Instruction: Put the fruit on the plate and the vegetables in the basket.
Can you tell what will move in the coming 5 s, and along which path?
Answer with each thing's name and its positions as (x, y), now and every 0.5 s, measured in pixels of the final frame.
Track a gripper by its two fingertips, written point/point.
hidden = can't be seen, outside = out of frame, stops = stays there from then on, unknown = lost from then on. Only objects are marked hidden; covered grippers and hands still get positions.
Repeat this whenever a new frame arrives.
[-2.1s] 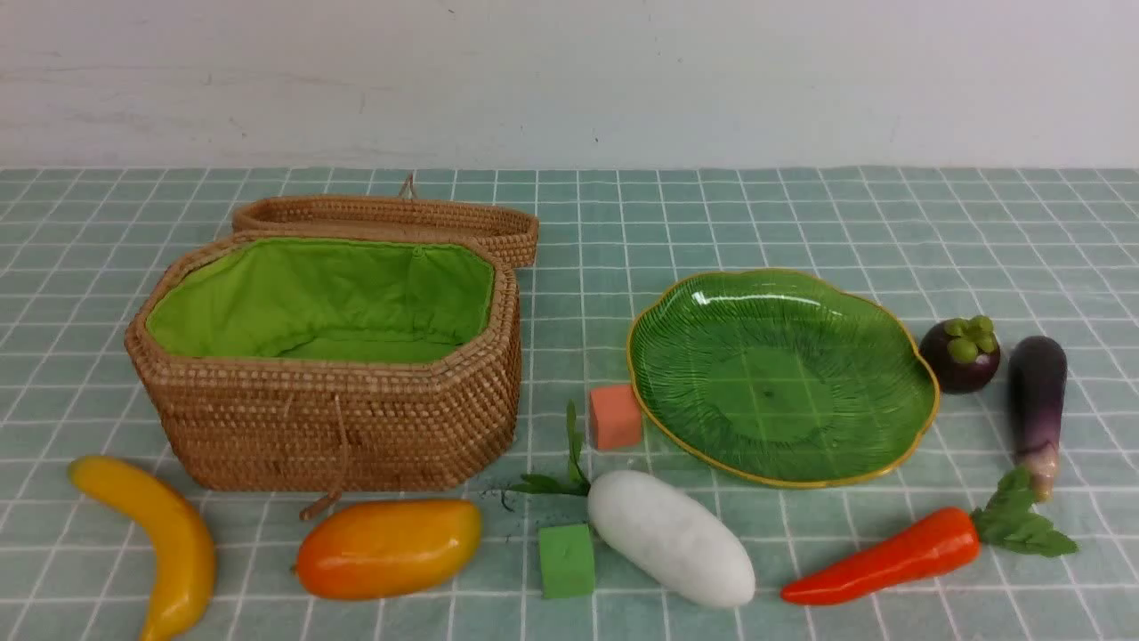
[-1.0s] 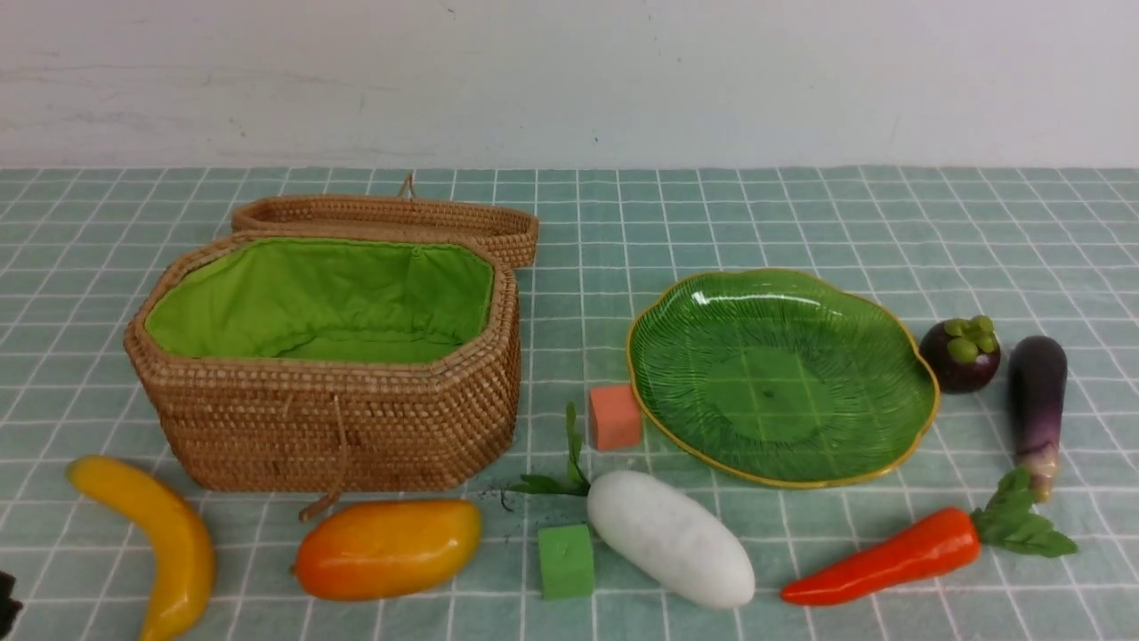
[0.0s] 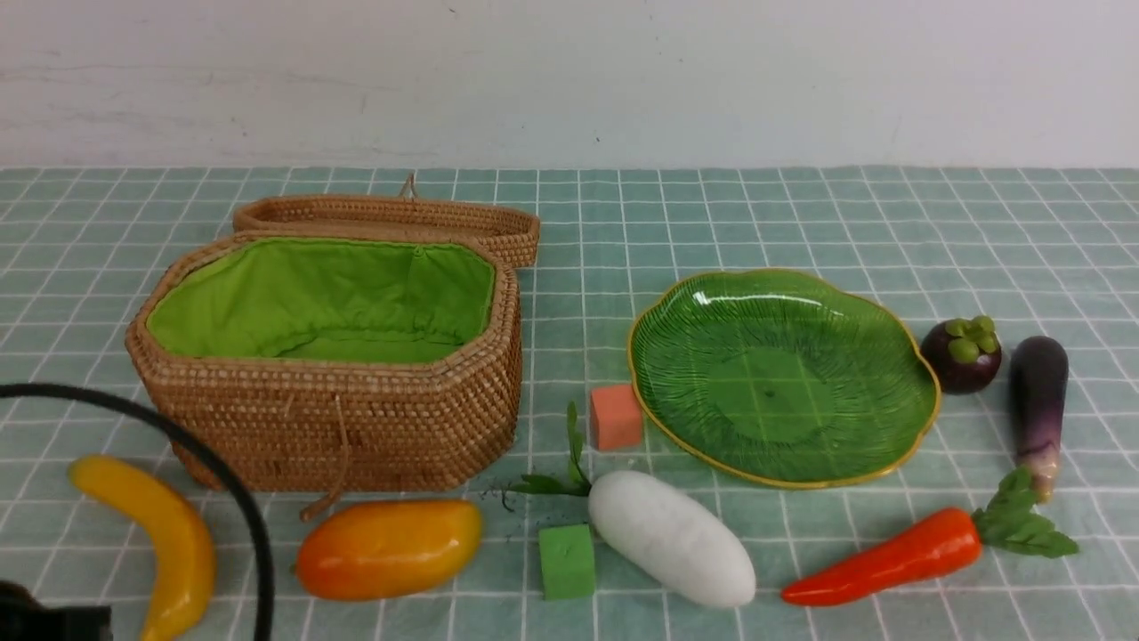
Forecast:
yellow banana: (164, 536) (164, 536) (164, 536) (164, 536) (155, 543) (354, 479) (605, 398) (783, 370) (793, 399) stops
robot's left gripper: outside (150, 588)/(150, 588) (125, 609)/(137, 605) (138, 585)/(217, 567) (153, 610)/(203, 598) (39, 488)/(100, 469) (531, 376)/(567, 415) (753, 390)/(778, 422) (759, 376)/(813, 433) (659, 361)/(664, 367) (395, 562)/(415, 634)

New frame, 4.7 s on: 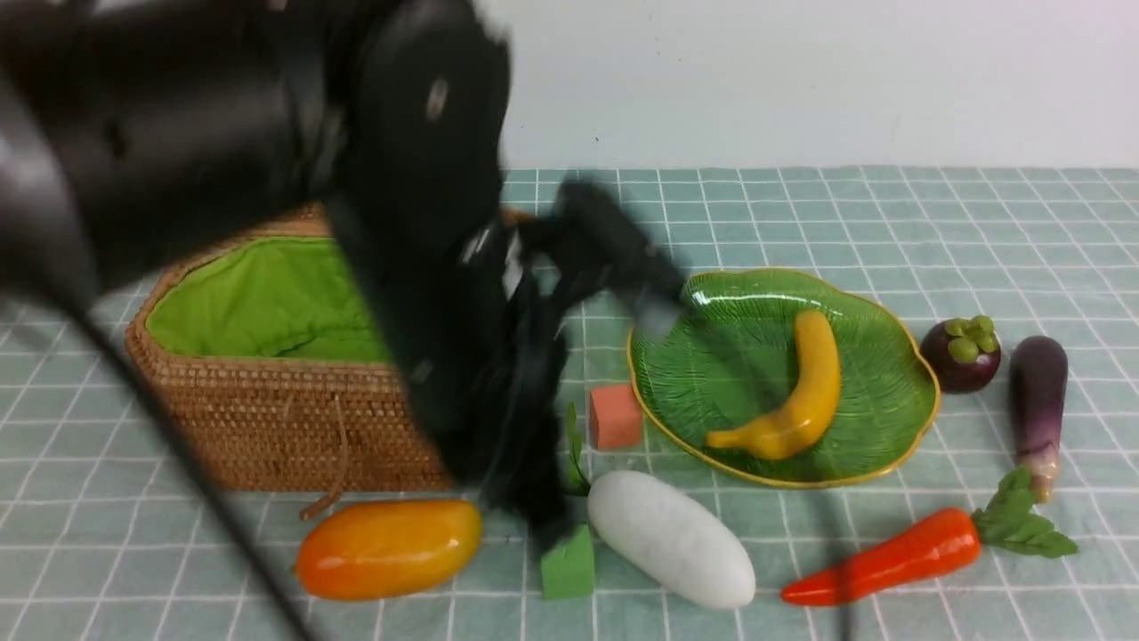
orange mango: (388, 547) (388, 547) (382, 582) (400, 590) (512, 484) (642, 394) (728, 356) (738, 370) (746, 373) (735, 369) hidden
robot's left gripper: (514, 498)/(514, 498) (379, 520)/(408, 628) (411, 507)/(428, 588) (404, 593)/outside (422, 573)/outside (728, 294)/(786, 341) (712, 319)/(763, 360) (678, 256)/(750, 292) (396, 270)/(396, 270) (33, 587)/(33, 587) outside
robot's right gripper: outside outside outside outside outside outside outside outside (1052, 485)/(1070, 480) (710, 549)/(738, 518) (634, 567)/(687, 503)

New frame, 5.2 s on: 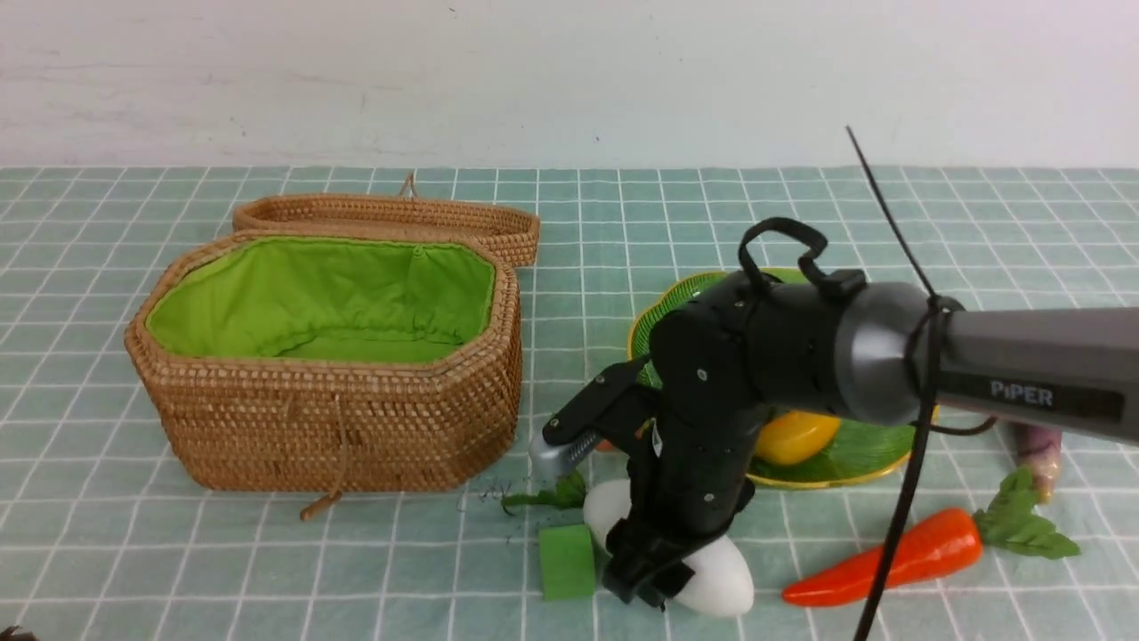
white radish with leaves: (660, 541) (453, 274) (370, 210) (369, 280) (368, 351) stops
orange carrot with leaves: (924, 550) (924, 550) (924, 550) (924, 550) (924, 550) (924, 550) (950, 580) (972, 527) (601, 376) (379, 285) hidden
robot's left gripper: outside outside outside (26, 618)/(26, 618) outside outside outside outside (73, 508)/(73, 508) (72, 501)/(73, 501) (79, 441)/(80, 442)
robot's right gripper: (648, 592)/(687, 541) (535, 389)/(586, 341) (290, 293)/(340, 234) (536, 204)/(572, 177) (1016, 487)/(1043, 485) (909, 503)/(1008, 543) (912, 555)/(979, 577) (933, 506)/(999, 517) (363, 165)/(400, 118) (300, 262)/(323, 203) (439, 164)/(484, 102)

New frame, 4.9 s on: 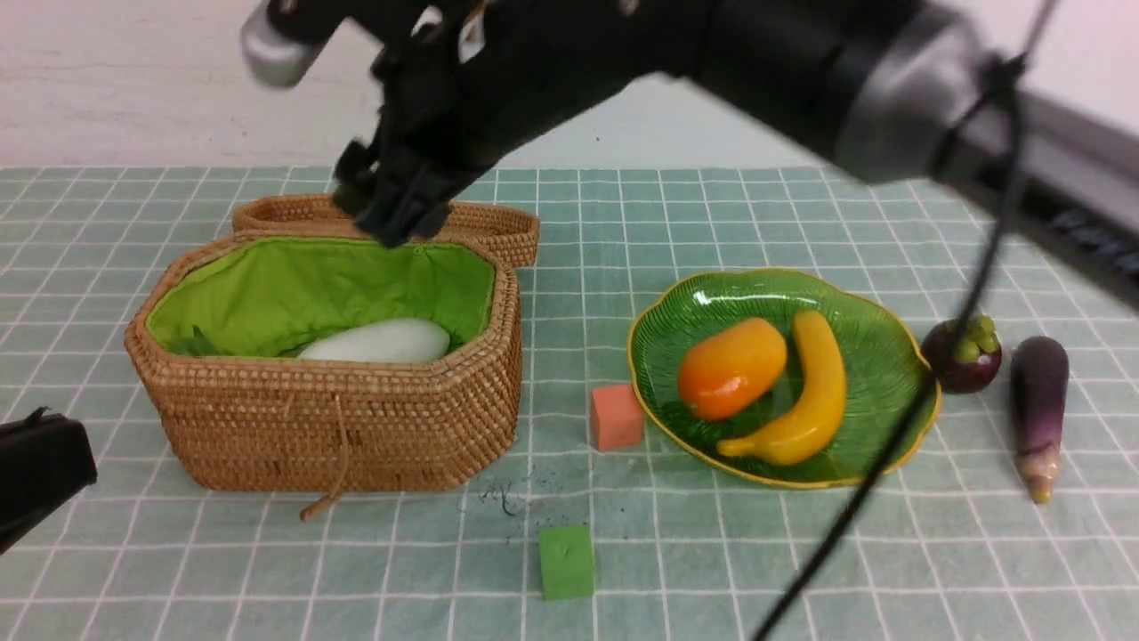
purple eggplant: (1038, 411) (1038, 411) (1038, 411) (1050, 417) (884, 244) (712, 170) (564, 241) (416, 311) (336, 349) stops
robot's left gripper: (75, 445)/(76, 445) (144, 506)/(145, 507) (161, 541)/(162, 542) (156, 517)/(157, 518) (163, 562)/(163, 563) outside (16, 437)/(17, 437) (95, 417)/(96, 418) (105, 444)/(106, 445) stops
robot's right gripper: (367, 199)/(414, 121) (943, 164)/(950, 163) (1034, 403)/(1106, 421) (1013, 434)/(1068, 447) (1084, 345)/(1137, 355) (337, 159)/(371, 121) (324, 295)/(368, 219) (924, 79)/(951, 65) (974, 309)/(1065, 320) (938, 333)/(1015, 348) (934, 353)/(1007, 367)

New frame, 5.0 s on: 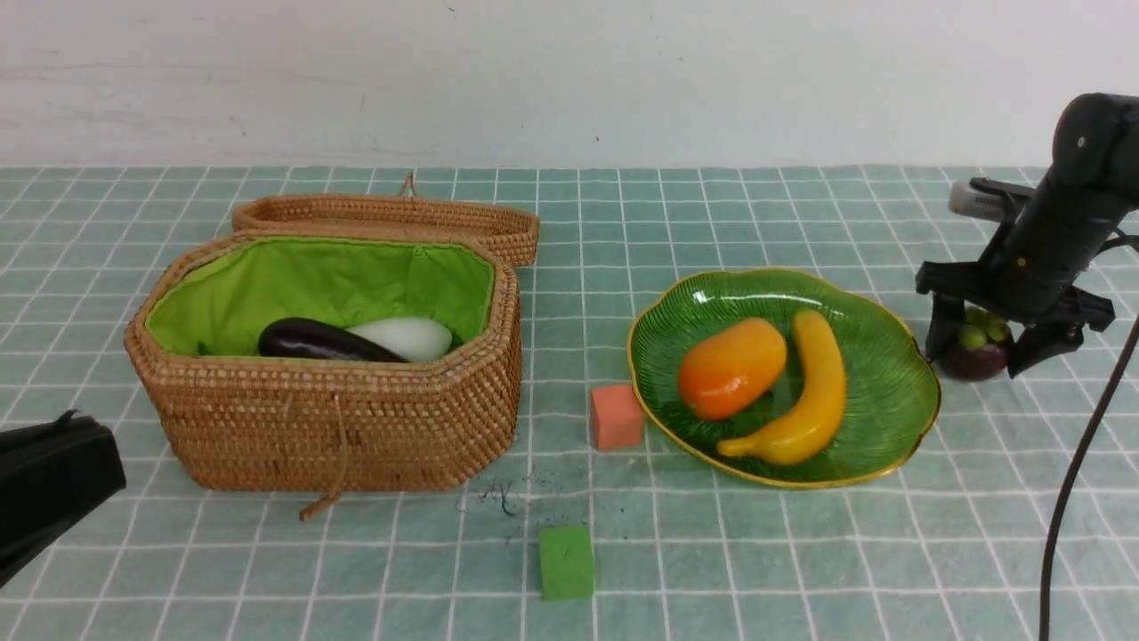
dark purple mangosteen: (974, 345) (976, 286) (904, 360) (873, 391) stops
robot's left gripper: (106, 449)/(107, 450) (106, 449)/(107, 450) (101, 446)/(102, 447) (74, 477)/(75, 478) (109, 621)/(111, 622) outside outside stops
robot's right gripper: (934, 353)/(1008, 367) (953, 322)/(1025, 332) (855, 375)/(933, 375) (904, 295)/(969, 293) outside outside outside outside outside outside outside

